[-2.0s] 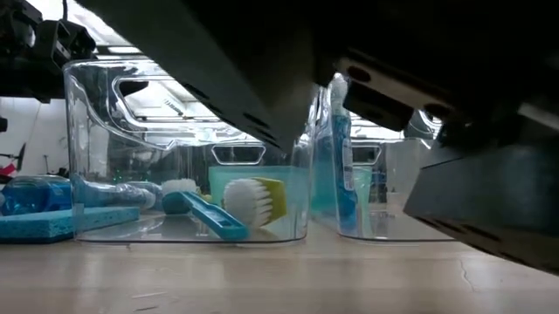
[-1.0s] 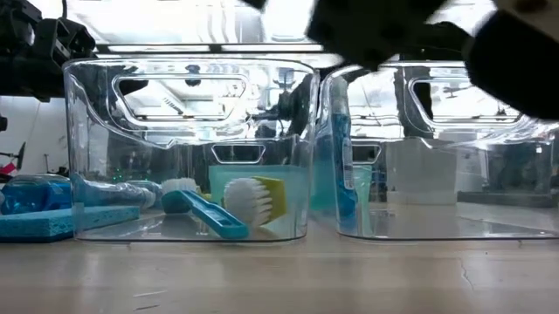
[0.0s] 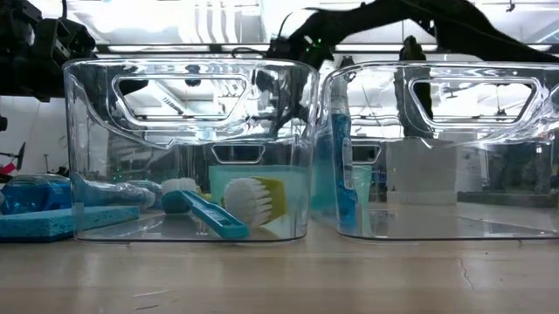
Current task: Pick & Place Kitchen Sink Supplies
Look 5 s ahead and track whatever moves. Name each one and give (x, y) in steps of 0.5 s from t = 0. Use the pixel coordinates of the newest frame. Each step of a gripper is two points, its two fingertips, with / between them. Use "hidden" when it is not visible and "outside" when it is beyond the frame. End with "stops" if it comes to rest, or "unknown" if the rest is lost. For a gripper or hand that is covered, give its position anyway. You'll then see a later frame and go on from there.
blue sponge: (252, 147) (252, 127) (269, 134) (286, 159) (301, 181) (306, 190) (306, 197) stops
robot's left gripper: (142, 83)/(142, 82) (142, 83)/(142, 82) (142, 83)/(142, 83) (142, 82)/(142, 82) (142, 82)/(142, 82) (142, 82)/(142, 82) (142, 83)/(142, 83) (142, 83)/(142, 83) (142, 82)/(142, 82) (141, 57)/(141, 57) (140, 48)/(140, 48)
robot's right gripper: (270, 135)/(270, 136) (279, 119)/(279, 119) (297, 127)/(298, 127) (304, 150)/(304, 150) (310, 176)/(310, 176) (310, 181)/(310, 181) (307, 192)/(307, 192) (306, 188)/(307, 189) (294, 179)/(307, 186) (284, 119)/(294, 129) (306, 6)/(311, 16)

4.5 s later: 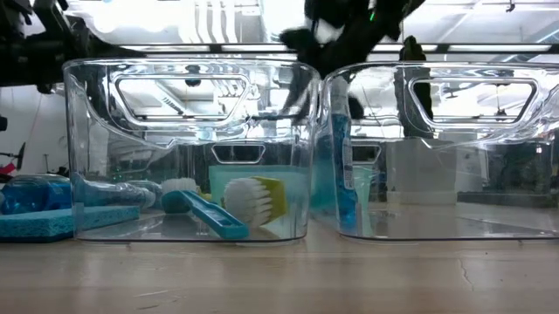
robot's left gripper: (141, 57)/(141, 57) (140, 48)/(140, 48) (140, 48)/(140, 48) (139, 46)/(139, 46) (141, 51)/(141, 51) (154, 73)/(154, 58) (162, 74)/(172, 60) (163, 96)/(179, 87) (157, 131)/(174, 127) (160, 162)/(177, 160) (162, 180)/(178, 179)
robot's right gripper: (284, 119)/(294, 129) (306, 6)/(311, 16) (374, 5)/(378, 11) (411, 24)/(409, 34) (448, 25)/(441, 37) (476, 10)/(464, 22) stops

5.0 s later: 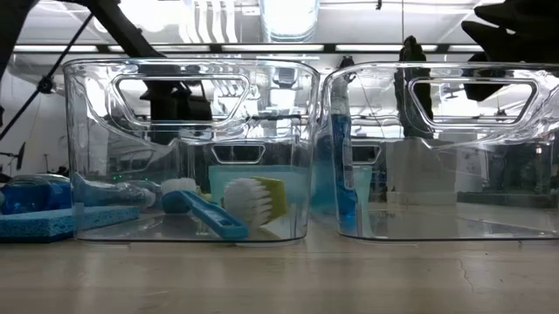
blue dish soap bottle: (122, 193) (124, 192) (133, 188) (150, 177) (172, 140) (194, 86) (211, 7) (300, 5) (396, 23) (412, 58) (410, 89)
robot's left gripper: (162, 180)/(178, 179) (164, 184)/(178, 183) (168, 178)/(178, 177) (171, 148)/(181, 146) (180, 108)/(188, 103) (210, 48)/(215, 37) outside outside outside outside (386, 11)/outside

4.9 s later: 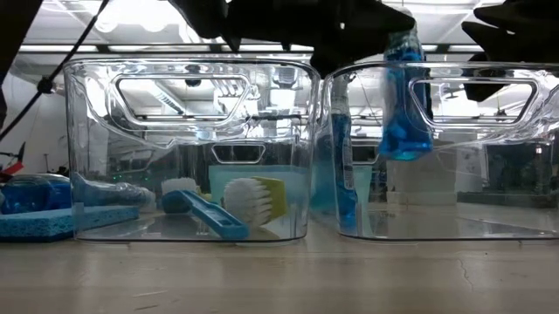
blue dish soap bottle: (405, 89) (431, 90) (455, 90) (459, 86) (431, 85) (447, 42) (452, 92) (471, 122) (480, 131) stops
robot's left gripper: (383, 15)/(388, 1) outside outside outside outside outside outside (429, 12)/outside (434, 15)/outside (430, 28)/(450, 3) outside

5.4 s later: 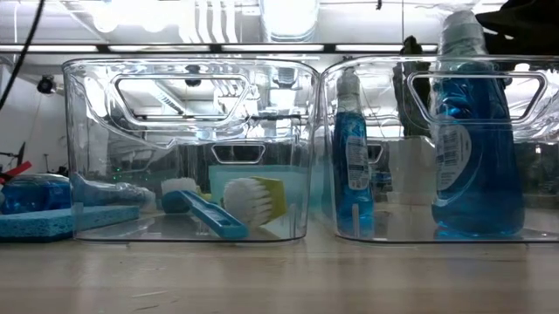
blue dish soap bottle: (66, 194) (66, 194) (66, 194) (66, 194) (66, 194) (65, 195) (56, 195) (53, 189) (84, 171) (144, 131) (213, 79)
robot's left gripper: outside outside (123, 68)/(144, 56) (132, 146)/(157, 136) (147, 156)/(167, 147) (136, 186)/(154, 180) (129, 194)/(143, 190) (133, 184)/(143, 180) (135, 136)/(144, 129) (158, 69)/(165, 57) outside

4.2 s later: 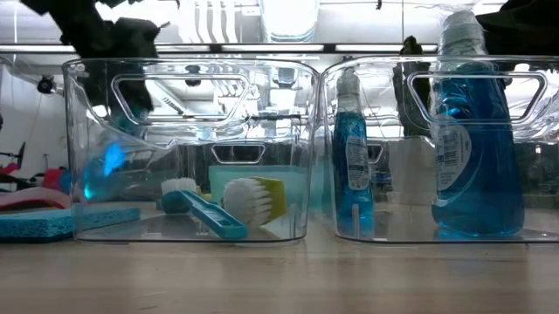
blue dish soap bottle: (103, 162) (172, 110) (240, 58) (308, 6) (338, 29) (368, 51) (392, 77) (395, 117) (397, 134) (397, 135) (392, 147)
robot's left gripper: (143, 109)/(151, 99) (166, 41)/(173, 28) outside outside outside outside (371, 8)/outside (380, 37)/(385, 29) (386, 53)/(392, 45) stops

